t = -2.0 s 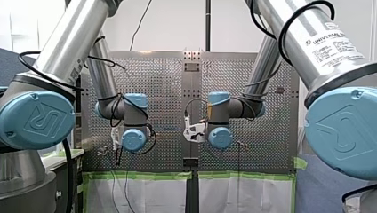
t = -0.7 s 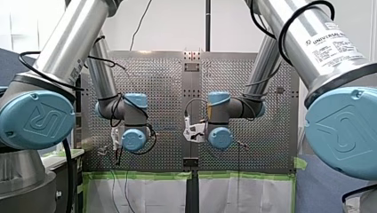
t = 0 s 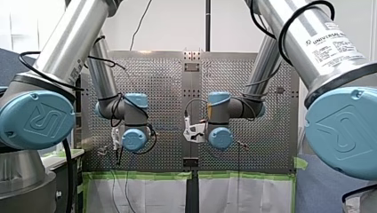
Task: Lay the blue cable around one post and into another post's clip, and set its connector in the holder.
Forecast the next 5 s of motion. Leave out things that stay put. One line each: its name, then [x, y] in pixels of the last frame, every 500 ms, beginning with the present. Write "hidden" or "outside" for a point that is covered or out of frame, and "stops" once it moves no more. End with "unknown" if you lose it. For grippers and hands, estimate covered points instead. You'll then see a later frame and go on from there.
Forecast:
blue cable: [135, 158] [137, 158] [139, 158] [140, 153] [135, 143] [131, 134] [125, 124] [120, 115] [117, 109] [113, 105] [107, 106]
robot's left gripper: [148, 129] [152, 127] [154, 127] [156, 121] [150, 112] [138, 101] [126, 81] [117, 64] [113, 51] [110, 38] [103, 44]
robot's right gripper: [204, 126] [200, 127] [198, 133] [198, 127] [195, 109] [190, 79] [187, 72] [182, 62] [179, 53] [175, 55] [173, 57]

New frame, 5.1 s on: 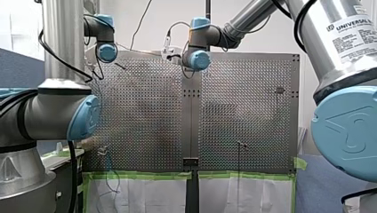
blue cable: [106, 106] [101, 110] [102, 113] [103, 116] [105, 119] [107, 121] [111, 121] [113, 122] [114, 123] [116, 122] [121, 118]
robot's left gripper: [101, 46] [91, 52] [97, 63] [102, 70] [106, 70] [104, 73] [108, 74] [109, 74] [107, 74] [111, 76] [113, 87]
robot's right gripper: [173, 56] [173, 51] [172, 54] [177, 61] [178, 70] [178, 72] [178, 73] [181, 82] [187, 93] [199, 106] [217, 111]

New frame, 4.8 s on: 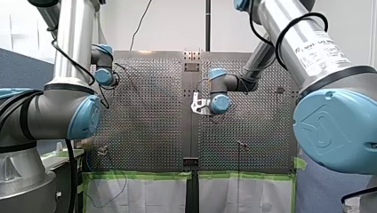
blue cable: [118, 120] [125, 115] [134, 110] [145, 108] [157, 108] [167, 108] [172, 112] [170, 115] [168, 119] [166, 121] [165, 124]
robot's left gripper: [113, 81] [110, 88] [112, 88] [112, 89] [113, 89] [113, 89] [113, 89] [113, 89] [113, 89] [113, 89] [113, 92]
robot's right gripper: [209, 111] [229, 111] [248, 120] [265, 128] [283, 146] [302, 148] [317, 157] [303, 157] [290, 156] [283, 156] [281, 156]

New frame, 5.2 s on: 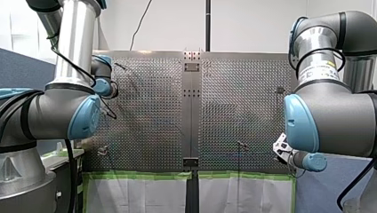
robot's left gripper: [114, 93] [114, 92] [111, 85] [112, 87] [109, 91] [112, 88] [112, 87] [108, 80] [103, 56] [112, 37] [115, 50]
robot's right gripper: [281, 156] [279, 156] [278, 156] [278, 156] [277, 156] [277, 156] [277, 156] [276, 156] [275, 156] stops

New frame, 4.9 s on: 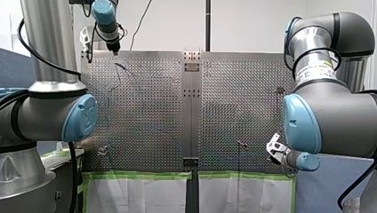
robot's left gripper: [115, 49] [117, 51] [111, 51] [108, 55] [108, 55] [109, 55] [115, 49] [127, 53] [145, 76] [150, 100] [166, 110]

